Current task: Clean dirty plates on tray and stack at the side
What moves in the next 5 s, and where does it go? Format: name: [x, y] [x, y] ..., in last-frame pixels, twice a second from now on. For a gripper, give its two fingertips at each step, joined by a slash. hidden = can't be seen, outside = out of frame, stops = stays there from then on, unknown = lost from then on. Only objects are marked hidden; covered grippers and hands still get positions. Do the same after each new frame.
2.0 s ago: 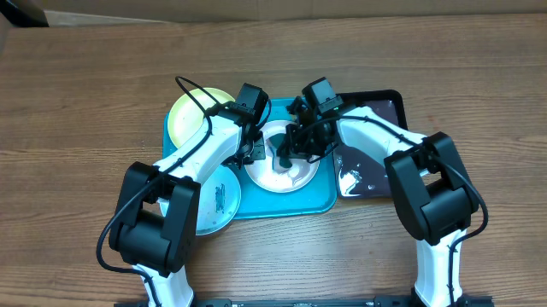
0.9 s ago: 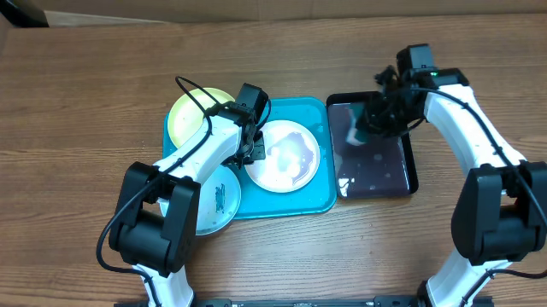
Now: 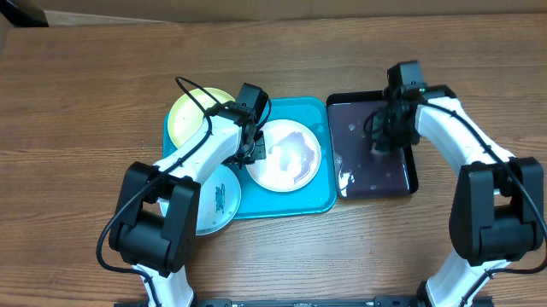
white plate: [284, 156] [285, 155] [285, 155] [287, 155] [287, 155] [287, 155] [286, 148] [284, 121] [299, 98] [330, 95] [354, 98]
robot's left gripper: [245, 158]/[246, 158] [246, 159]/[250, 158] [246, 158]/[252, 157] [248, 161]/[250, 161] [249, 164]/[250, 164] [249, 164]/[251, 163] [249, 164]/[249, 164] [242, 137]/[242, 137] [254, 94]/[254, 94] [295, 94]/[295, 94] [315, 94]/[315, 94]
robot's right gripper: [382, 138]/[383, 138] [376, 140]/[397, 142] [411, 77]/[452, 88] stops

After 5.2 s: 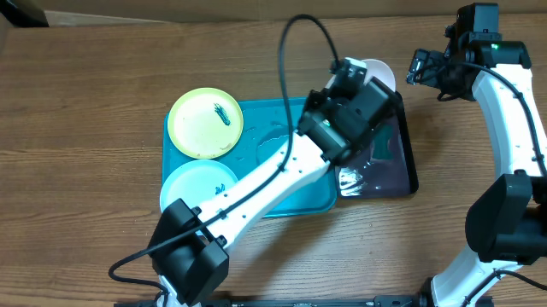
white plate: [360, 98] [365, 105] [368, 107] [368, 114] [367, 125] [367, 130] [369, 135] [338, 130] [266, 105] [191, 102] [148, 122]
robot's left gripper: [324, 94]/[324, 94] [333, 97]/[333, 97] [340, 97]/[340, 97] [343, 104]/[344, 104] [343, 110]/[344, 110] [348, 121]/[348, 122] [344, 122]/[344, 122] [301, 119]/[301, 119] [227, 116]/[227, 116] [157, 124]/[157, 124] [122, 150]/[122, 150]

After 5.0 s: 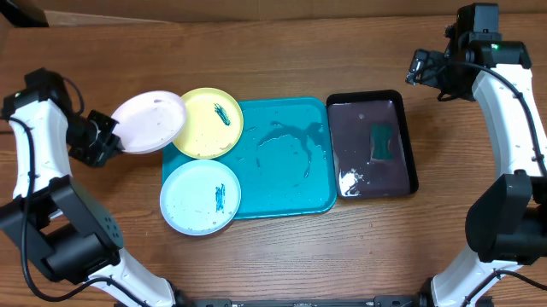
white plate: [148, 122] [118, 131] [110, 129] [113, 127] [116, 128] stops
yellow plate: [205, 123] [205, 123] [205, 123] [205, 123] [205, 123] [205, 123] [205, 123] [207, 123] [216, 121] [225, 120] [239, 122]
robot's left gripper: [122, 150]/[122, 150] [95, 164]/[95, 163] [84, 158]/[84, 158] [93, 151]/[95, 147] [88, 160]/[108, 130] [130, 139]/[157, 117] [156, 131]/[169, 124] [165, 134]/[172, 130] [171, 133]/[177, 130] [176, 134]/[176, 134] [208, 136]/[208, 136]

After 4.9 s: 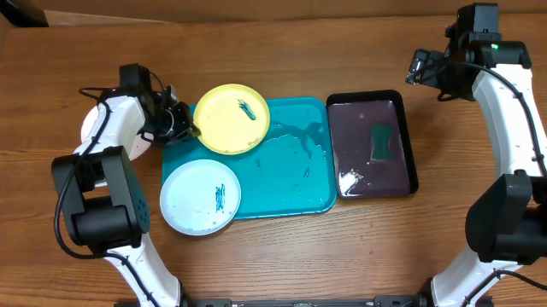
yellow plate: [232, 119] [268, 134] [279, 146] [269, 139] [272, 147] [271, 148] [271, 148] [272, 146] stops
robot's left gripper: [202, 133]/[202, 133] [233, 144]/[233, 144] [242, 152]/[242, 152] [232, 148]/[233, 147] [234, 150]/[234, 150] [234, 153]/[235, 153] [234, 156]/[235, 156] [234, 158]/[235, 158] [236, 153]/[236, 152] stops

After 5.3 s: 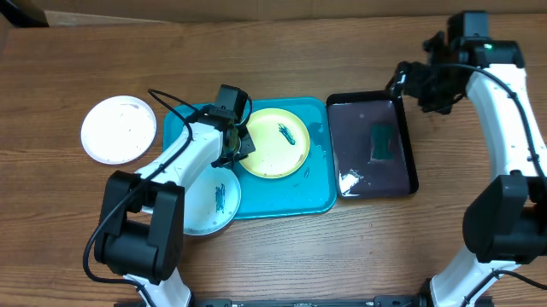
green sponge: [381, 142] [381, 142] [381, 145] [380, 153] [380, 155] [381, 155] [381, 155] [383, 156] [384, 148] stops
robot's right gripper: [383, 94]/[415, 104] [365, 138]/[390, 140] [373, 154]/[392, 154] [365, 153]/[391, 155] [378, 155]/[383, 155] [366, 147]/[390, 148] [368, 147]/[388, 148] [381, 154]/[382, 154] [382, 143]/[383, 143] stops

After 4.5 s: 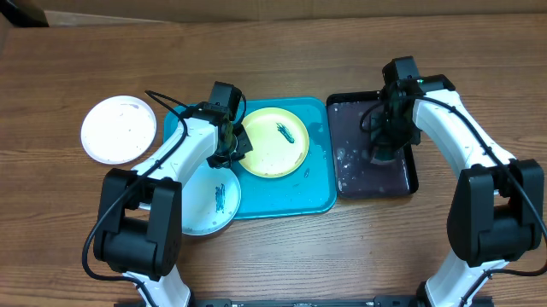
yellow plate: [273, 142] [273, 142] [276, 145] [279, 148] [283, 151] stops
green sponge: [384, 148] [384, 148] [381, 143] [379, 137] [377, 131] [349, 136] [320, 140] [305, 139] [305, 145] stops
robot's right gripper: [382, 144]/[383, 144] [382, 145]/[383, 145] [385, 140]/[385, 140] [376, 144]/[376, 144] [373, 123]/[373, 123] [302, 122]/[302, 122] [295, 138]/[295, 138] [302, 133]/[303, 132] [298, 143]/[309, 138] [301, 144]/[308, 140] [302, 142]/[303, 142]

